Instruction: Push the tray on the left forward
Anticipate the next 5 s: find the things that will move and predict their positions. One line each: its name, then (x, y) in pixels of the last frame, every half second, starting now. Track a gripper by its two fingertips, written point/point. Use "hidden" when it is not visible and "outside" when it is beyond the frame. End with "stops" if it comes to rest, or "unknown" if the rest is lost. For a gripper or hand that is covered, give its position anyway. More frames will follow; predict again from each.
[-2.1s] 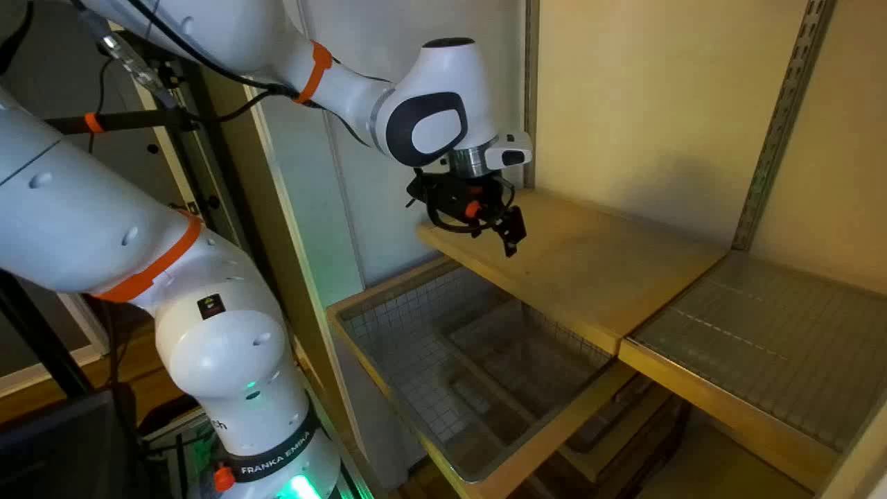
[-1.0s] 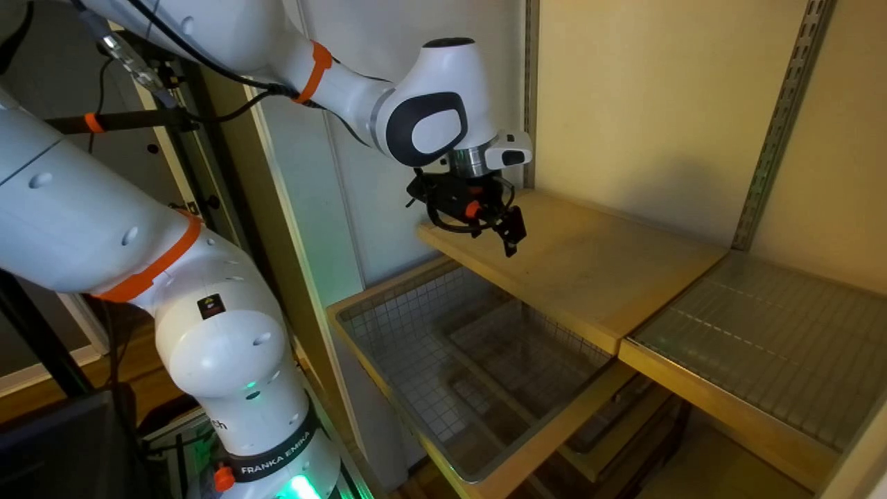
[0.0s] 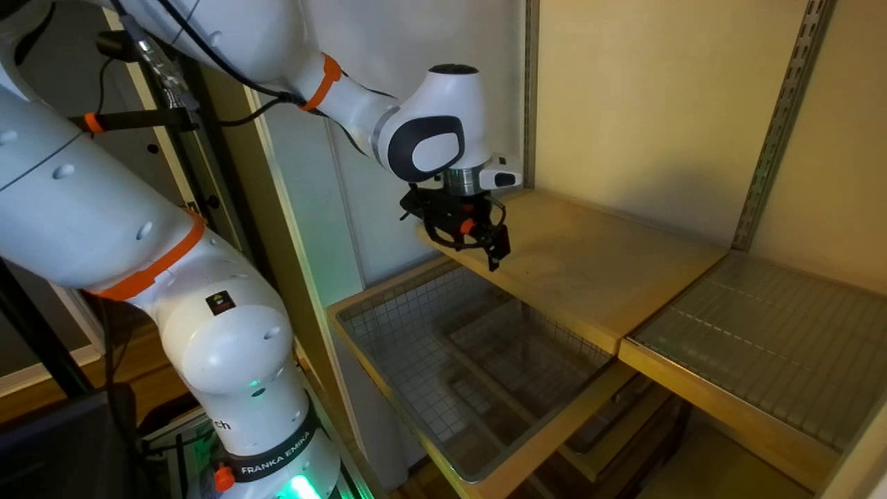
gripper: (494, 269)/(462, 251) (450, 296)/(422, 272) (431, 310)/(406, 283) (431, 310)/(406, 283) (446, 320)/(418, 295) (495, 371)/(463, 342) (511, 441)/(485, 395) (495, 470)/(479, 418) (499, 481)/(493, 429) (501, 486)/(494, 434) outside/(468, 461)

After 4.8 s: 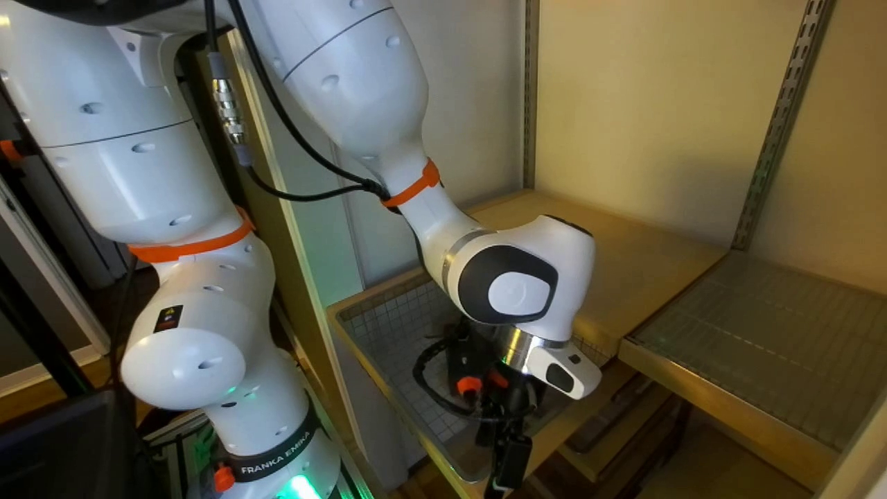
wood-framed wire tray: (480, 355) (480, 355) (480, 355) (480, 355) (491, 349) (516, 335) (546, 320) (573, 306) (579, 302) stops
gripper: (493, 498)/(482, 448) outside/(447, 480) outside/(442, 487) outside/(436, 490) outside/(456, 484) outside/(493, 455) (545, 458)/(516, 416) (555, 400)/(528, 365) (554, 398)/(527, 363) (540, 436)/(511, 400) (509, 465)/(477, 431)

